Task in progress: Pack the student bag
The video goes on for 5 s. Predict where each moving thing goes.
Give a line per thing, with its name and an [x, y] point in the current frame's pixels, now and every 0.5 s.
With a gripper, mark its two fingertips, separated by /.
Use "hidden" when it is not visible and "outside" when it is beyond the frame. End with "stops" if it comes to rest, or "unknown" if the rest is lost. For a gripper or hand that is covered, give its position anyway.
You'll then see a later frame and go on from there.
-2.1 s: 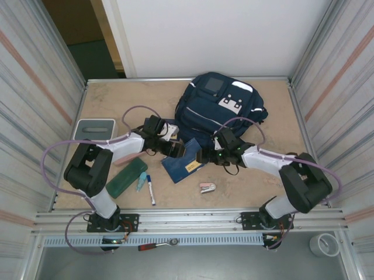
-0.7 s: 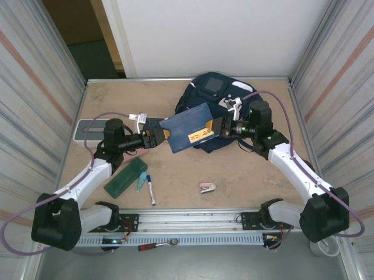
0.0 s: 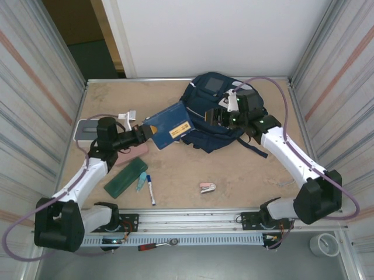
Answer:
navy backpack: [217, 111] [217, 111] [217, 112] [217, 112] [218, 111] [218, 110] [219, 111] [220, 111] [222, 115] [226, 116] [232, 116]
blue book with yellow label: [169, 125] [161, 131] [160, 134] [160, 136] [162, 137] [174, 136] [187, 127] [206, 109] hidden hidden hidden
robot's left gripper: [156, 130]/[157, 130] [149, 136]/[150, 136] [148, 138]/[149, 137] [147, 141]/[148, 141] [149, 141]/[150, 141] [158, 143]/[159, 142] [174, 130]/[175, 129] [201, 108]/[202, 107] [195, 119]/[201, 111] [138, 123]/[150, 116] [136, 132]/[149, 127]
robot's right gripper: [207, 116]/[220, 116] [203, 124]/[215, 116] [200, 125]/[211, 115] [197, 129]/[210, 117] [199, 127]/[206, 120] [207, 111]/[207, 111] [219, 89]/[219, 89] [216, 88]/[216, 88] [217, 97]/[217, 97] [218, 122]/[230, 120] [174, 133]/[187, 132]

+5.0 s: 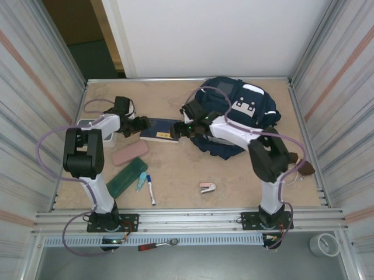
dark navy book with yellow label: [161, 130] [161, 128] [164, 123] [178, 108] [188, 125] [196, 152] [197, 168] [194, 167] [186, 153] [184, 120] [174, 119]
robot's left gripper: [136, 132]/[149, 126] [144, 133]/[151, 130] [142, 133]/[149, 129] [133, 116]/[142, 110] [160, 106]/[170, 114] [186, 120]/[191, 129] [175, 145]/[185, 146] [174, 174]/[180, 174] [170, 167]/[177, 165] [160, 137]/[167, 130] [176, 129]/[177, 129]
robot's right gripper: [174, 133]/[188, 132] [172, 133]/[180, 135] [178, 124]/[178, 124] [185, 98]/[185, 98] [198, 105]/[198, 105] [202, 109]/[202, 109] [210, 161]/[225, 159] [200, 166]/[209, 164] [191, 152]/[191, 152] [196, 120]/[196, 120] [192, 123]/[194, 125]

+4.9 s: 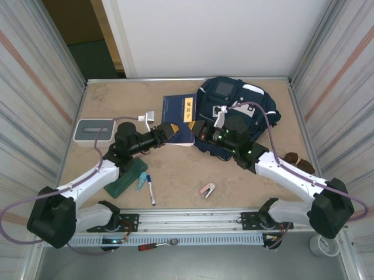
navy backpack: [230, 116] [230, 116] [230, 116] [230, 116] [229, 116] [229, 116] [224, 117] [220, 119] [214, 116] [209, 114] [206, 115]
dark navy book with yellow label: [179, 120] [157, 118] [149, 123] [157, 127] [181, 122] [214, 113] hidden hidden hidden hidden hidden
robot's left gripper: [176, 132]/[178, 129] [153, 127]/[154, 127] [147, 135]/[149, 135] [149, 140]/[151, 140] [187, 140]/[188, 139] [218, 118]/[218, 117] [209, 121]/[215, 114] [176, 119]/[188, 115] [185, 133]/[196, 130] [216, 150]/[228, 155] [170, 135]/[177, 149]
robot's right gripper: [191, 124]/[192, 124] [203, 123]/[223, 118] [209, 139]/[218, 131] [216, 122]/[216, 122] [225, 92]/[225, 92] [225, 92]/[225, 92] [226, 106]/[230, 104] [247, 118]/[263, 124] [239, 117]/[250, 125] [222, 85]/[237, 90] [226, 141]/[242, 146]

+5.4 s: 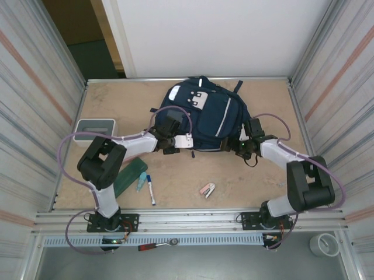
navy backpack: [203, 116] [200, 112] [203, 111] [203, 111] [203, 112] [203, 112] [201, 115] [198, 116] [197, 116] [193, 115] [190, 117]
robot's left gripper: [177, 139]/[178, 148] [181, 144]/[181, 144] [182, 141]/[182, 141] [182, 141]/[182, 142] [182, 141]/[182, 141] [180, 141]/[180, 142] [178, 138]/[180, 145] [204, 140]/[204, 154] [204, 145]/[204, 145] [189, 137]/[189, 142] [205, 141]/[205, 153]
robot's right gripper: [223, 147]/[235, 152] [223, 133]/[237, 134] [199, 156]/[212, 148] [196, 146]/[207, 142] [205, 141]/[205, 141] [221, 143]/[221, 143] [223, 147]/[223, 147] [217, 149]/[218, 149] [225, 149]/[225, 149] [228, 144]/[228, 144] [216, 146]/[216, 146]

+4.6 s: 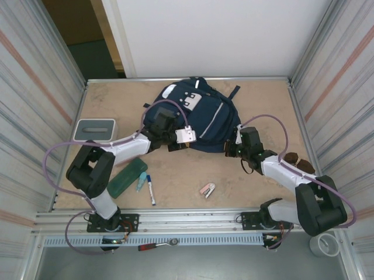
navy backpack: [192, 115] [189, 117] [187, 117] [185, 117] [183, 117] [183, 119] [183, 120] [185, 124] [186, 126] stops
robot's left gripper: [187, 135]/[188, 144] [206, 142]/[206, 152] [199, 146]/[199, 146] [186, 139]/[188, 149] [203, 144]/[204, 147] [187, 141]/[187, 142] [198, 141]/[199, 152] [193, 144]/[193, 144] [192, 141]/[194, 152] [203, 148]/[203, 149] [199, 151]/[199, 152]
robot's right gripper: [226, 145]/[226, 145] [214, 147]/[214, 147] [224, 143]/[224, 143] [218, 143]/[218, 143] [212, 144]/[212, 144] [219, 141]/[219, 141] [210, 144]/[210, 144] [217, 140]/[217, 140] [216, 141]/[216, 141] [218, 141]/[218, 141] [223, 135]/[232, 138]

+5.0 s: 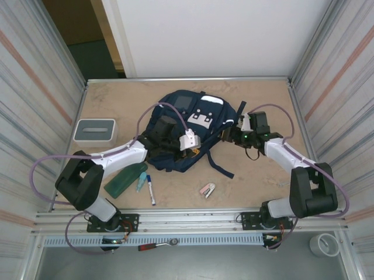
navy backpack: [188, 128] [189, 129] [203, 122] [206, 121] [205, 123] [205, 123] [206, 122] stops
robot's left gripper: [199, 151]/[199, 152] [200, 154]/[200, 155] [189, 134]/[191, 140] [165, 127]/[180, 135] [191, 139]/[202, 145] [202, 144]/[208, 148] [205, 142]/[209, 144] [206, 140]/[207, 141] [204, 139]/[204, 140] [198, 137]/[198, 138] [190, 135]/[191, 136]
robot's right gripper: [223, 135]/[232, 138] [224, 126]/[226, 129] [232, 144]/[234, 145] [215, 148]/[225, 149] [215, 153]/[217, 153] [215, 152]/[217, 153] [215, 153]/[217, 154] [215, 154]/[217, 154] [215, 154]/[217, 154] [215, 154]/[217, 154] [222, 151]/[226, 153]

